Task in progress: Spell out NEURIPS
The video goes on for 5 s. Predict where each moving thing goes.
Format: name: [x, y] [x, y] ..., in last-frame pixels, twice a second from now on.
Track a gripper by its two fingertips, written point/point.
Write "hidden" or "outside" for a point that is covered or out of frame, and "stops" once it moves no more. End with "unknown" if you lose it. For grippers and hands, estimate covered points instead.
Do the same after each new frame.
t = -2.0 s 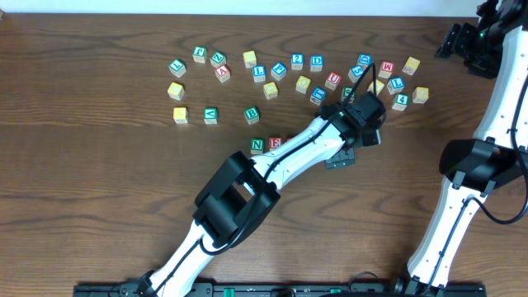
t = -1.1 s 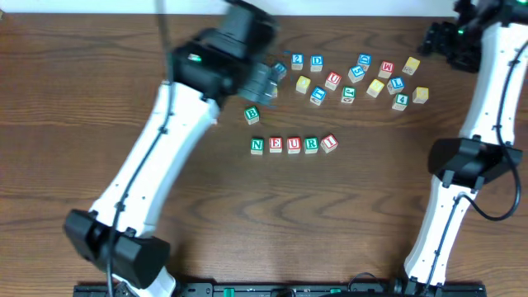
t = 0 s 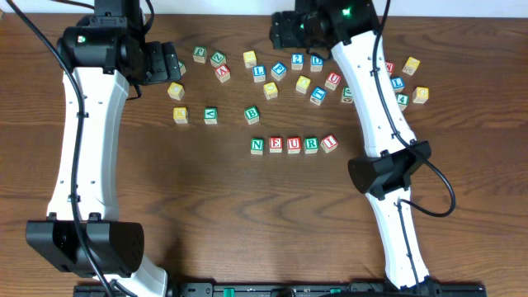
robot's left gripper: [120, 73]/[167, 69] [120, 76]/[167, 72] [120, 77]/[167, 73] [120, 79]/[168, 75] [123, 86]/[169, 82] stops
robot's right gripper: [271, 36]/[300, 35] [261, 26]/[290, 29] [268, 41]/[290, 48] [272, 57]/[292, 67] [273, 60]/[290, 70] [274, 64]/[289, 72] [274, 67]/[288, 73] [276, 73]/[289, 75] [277, 75]/[289, 74] [276, 77]/[284, 75] [279, 58]/[287, 57]

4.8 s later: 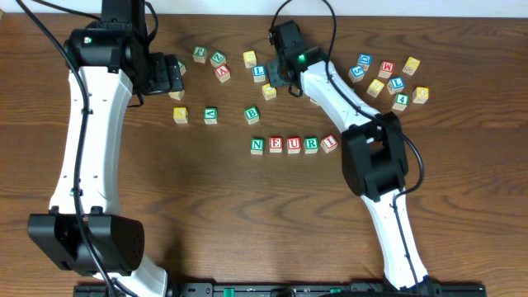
robot's right gripper: [277, 71]/[285, 69] [293, 49]/[301, 47] [343, 75]/[352, 73] [350, 114]/[359, 112] [341, 137]/[349, 135] [342, 142]/[349, 140] [339, 144]/[347, 142] [335, 146]/[349, 143] [336, 141]/[354, 137] [309, 77]/[335, 72] [284, 74]/[310, 71]

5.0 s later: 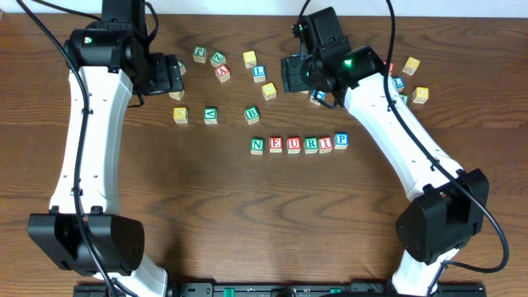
robot's left gripper: [124, 86]/[169, 83] [124, 86]/[170, 83] [124, 85]/[169, 82] [124, 82]/[169, 79] [124, 82]/[169, 79] [126, 81]/[172, 76] [126, 75]/[172, 69] stops
robot's right gripper: [284, 74]/[310, 71] [290, 80]/[317, 77] [297, 80]/[325, 78] [316, 85]/[346, 86] [369, 83]/[399, 90] [380, 84]/[410, 92] [383, 77]/[409, 88] [378, 72]/[400, 83] [376, 77]/[396, 88] [372, 84]/[391, 95] [372, 87]/[386, 95]

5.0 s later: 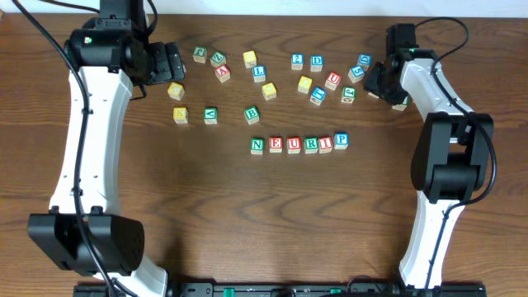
green N block: [257, 146] [257, 146] [257, 146] [257, 146] [257, 146] [257, 146] [257, 146] [247, 147] [240, 148] stops
red E block: [276, 144] [276, 144] [276, 144] [276, 144] [276, 144] [276, 144] [271, 145] [260, 145] [252, 145] stops
red U block: [294, 145] [294, 145] [294, 145] [294, 145] [294, 145] [292, 146] [283, 148] [272, 147] [265, 147] stops
green R block: [311, 145] [311, 145] [311, 145] [311, 145] [311, 145] [307, 146] [296, 148] [285, 148] [277, 148] stops
red I block: [325, 144] [325, 144] [325, 144] [325, 144] [325, 144] [320, 145] [308, 148] [296, 149] [289, 149] stops
blue P block: [341, 140] [341, 140] [341, 140] [341, 140] [340, 141] [332, 142] [319, 144] [308, 146] [301, 147] stops
yellow S block: [375, 90] [376, 94] [374, 105] [363, 125] [356, 136] [348, 141] [335, 142] [328, 142] [323, 143] stops
robot's right gripper: [372, 87]/[386, 95] [374, 89]/[383, 92] [375, 108]/[382, 109] [353, 133]/[361, 133] [350, 143]/[358, 144] [343, 145]/[351, 145] [329, 148]/[338, 146] [312, 150]/[329, 150] [311, 148]/[330, 148] [318, 132]/[334, 131] [351, 109]/[366, 110]

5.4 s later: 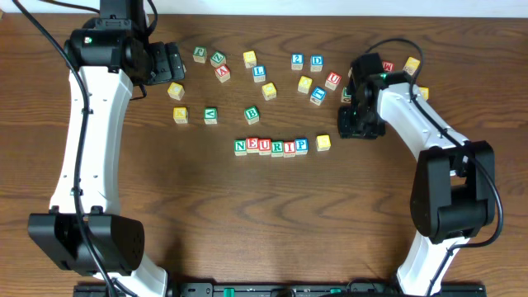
yellow S block: [323, 143] [323, 143] [322, 143] [318, 144] [316, 144] stops
robot's right gripper: [342, 134]/[355, 135] [339, 136]/[351, 137] [330, 139]/[342, 139] [326, 140]/[339, 140] [322, 138]/[336, 137] [321, 141]/[334, 140] [320, 143]/[334, 141] [322, 118]/[332, 118] [307, 117]/[308, 117] [307, 125]/[307, 125] [308, 127]/[308, 127]

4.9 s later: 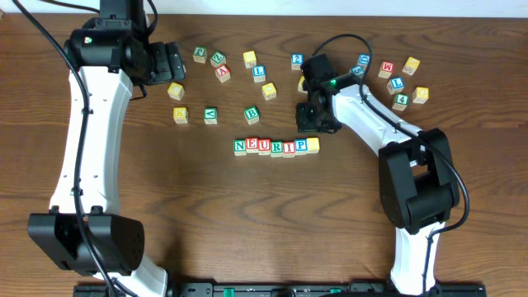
robot's right gripper: [308, 127]/[308, 127] [310, 131]/[310, 131] [310, 133]/[310, 133] [308, 134]/[308, 134] [308, 136]/[308, 136] [304, 122]/[306, 122] [269, 109]/[271, 108] [257, 122]/[259, 122] [252, 130]/[253, 130] stops

